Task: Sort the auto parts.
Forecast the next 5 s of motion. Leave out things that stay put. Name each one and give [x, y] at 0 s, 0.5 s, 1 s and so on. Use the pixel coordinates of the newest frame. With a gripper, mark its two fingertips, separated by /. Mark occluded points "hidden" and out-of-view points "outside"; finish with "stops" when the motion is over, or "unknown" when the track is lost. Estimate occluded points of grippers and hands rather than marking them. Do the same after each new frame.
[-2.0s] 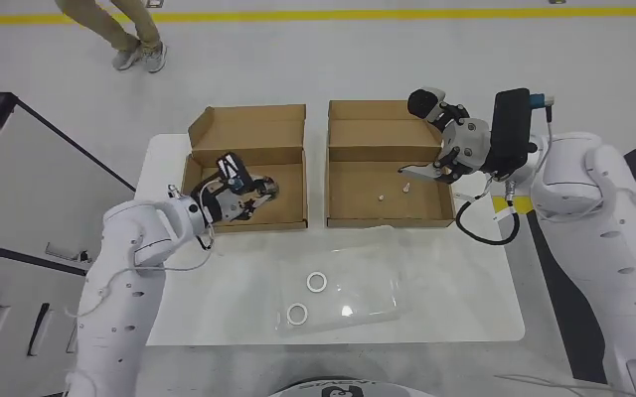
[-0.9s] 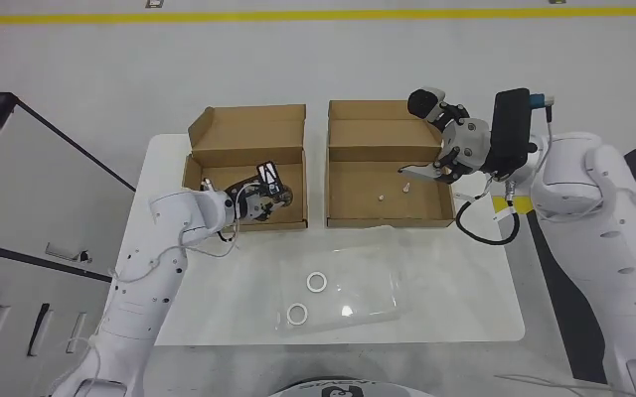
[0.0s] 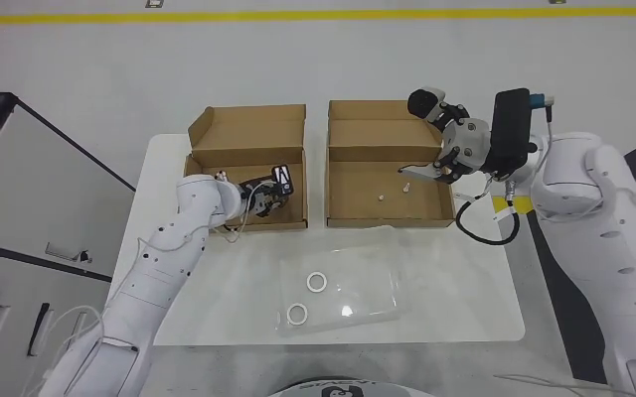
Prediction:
robot's left gripper: [276, 194]/[278, 201] [275, 189]/[279, 203] [267, 154]/[282, 207] [288, 186]/[296, 250] [300, 219]/[307, 287] [299, 240]/[303, 305] [305, 244]/[307, 306] [310, 245]/[311, 303] [319, 260]/[318, 285] [319, 264]/[317, 287] [317, 261]/[313, 283]

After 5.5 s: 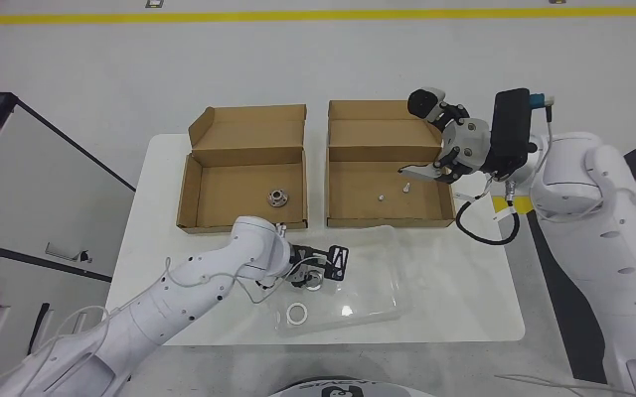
white ring: [313, 281] [312, 281] [311, 281] [310, 279] [315, 271] [322, 261] [324, 228] [316, 193] [291, 168] [260, 166] [217, 170]
robot's left gripper: [319, 262]/[314, 283] [316, 264]/[311, 284] [316, 264]/[312, 283] [315, 265]/[310, 283] [313, 271]/[313, 272] [326, 257]/[326, 258] [337, 219]/[337, 220] [319, 179]/[320, 181] [294, 155]/[295, 156] [271, 151]/[271, 152] [234, 150]/[233, 152]

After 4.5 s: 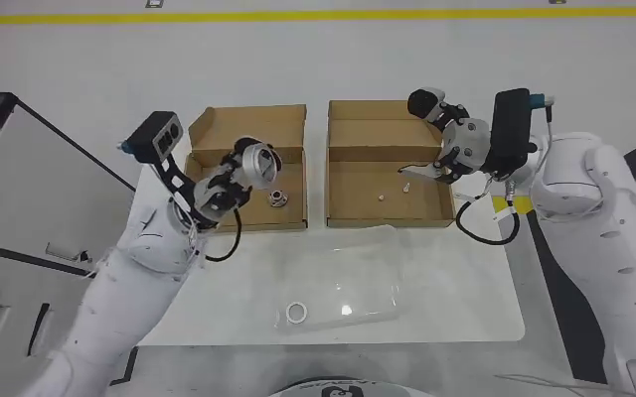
white ring: [260, 166] [217, 170] [197, 168] [222, 172] [206, 180] [188, 176] [200, 177] [175, 170] [194, 164] [263, 138] [282, 137]
robot's left gripper: [271, 151]/[271, 152] [234, 150]/[233, 152] [193, 139]/[191, 140] [258, 155]/[257, 156] [216, 160]/[215, 161] [230, 161]/[228, 163] [211, 152]/[210, 154] [197, 148]/[195, 149] [224, 134]/[222, 135] [281, 112]/[281, 112] [285, 130]/[286, 130]

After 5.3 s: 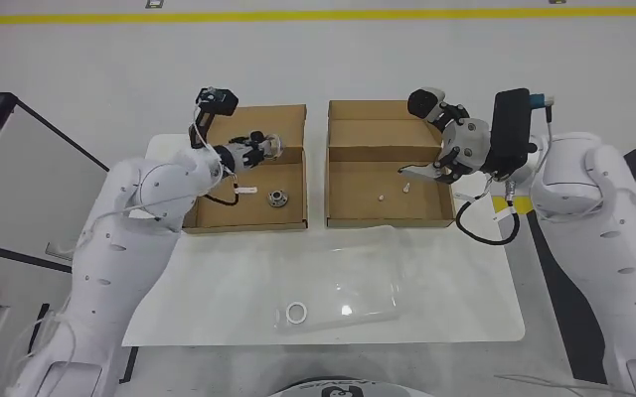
white ring: [273, 147] [264, 172] [255, 178] [250, 186] [244, 195] [248, 192] [253, 193] stops
robot's left gripper: [269, 145]/[269, 145] [257, 171]/[258, 171] [249, 175]/[250, 176] [246, 181]/[247, 182] [236, 196]/[237, 197] [243, 191]/[244, 192] [236, 187]/[255, 196] [215, 161]/[264, 184] [234, 172]/[269, 219] [237, 179]/[268, 227] [280, 198]/[294, 258]

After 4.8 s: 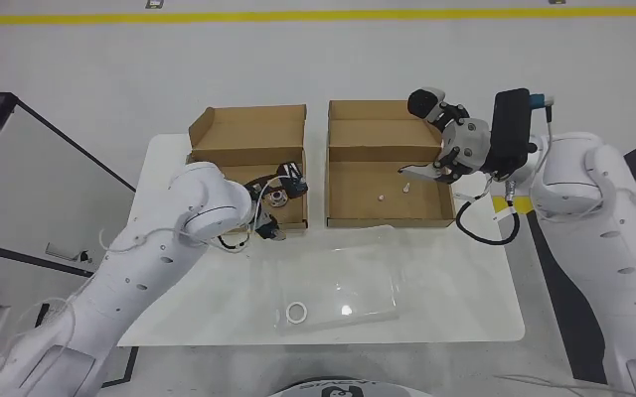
robot's left gripper: [260, 189]/[284, 243] [297, 209]/[301, 276] [314, 242]/[299, 310] [316, 252]/[302, 319] [319, 260]/[305, 323] [318, 286]/[310, 322] [318, 287]/[310, 322] [317, 271]/[305, 329] [317, 269]/[302, 329] [310, 267]/[296, 325] [306, 280]/[298, 313]

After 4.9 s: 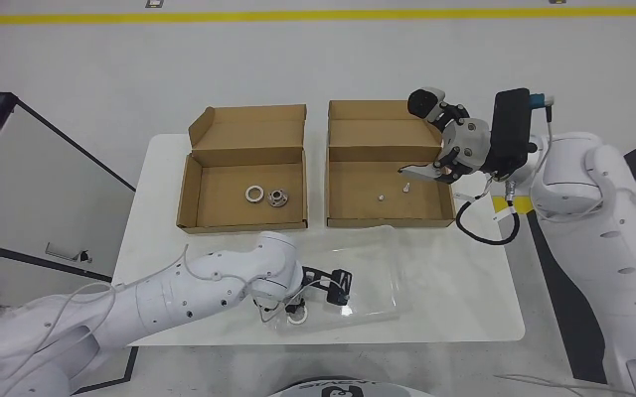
white ring: [296, 313] [297, 311] [298, 310] [300, 307] [305, 301] [306, 300] [306, 297] [306, 295] [306, 289] [303, 273] [310, 275]
robot's left gripper: [307, 279]/[298, 315] [307, 277]/[301, 304] [308, 283]/[302, 310] [303, 289]/[298, 312] [309, 289]/[308, 296] [309, 284]/[306, 297] [307, 280]/[303, 299] [305, 289]/[305, 289] [309, 280]/[309, 281] [304, 263]/[304, 264] [319, 253]/[318, 255]

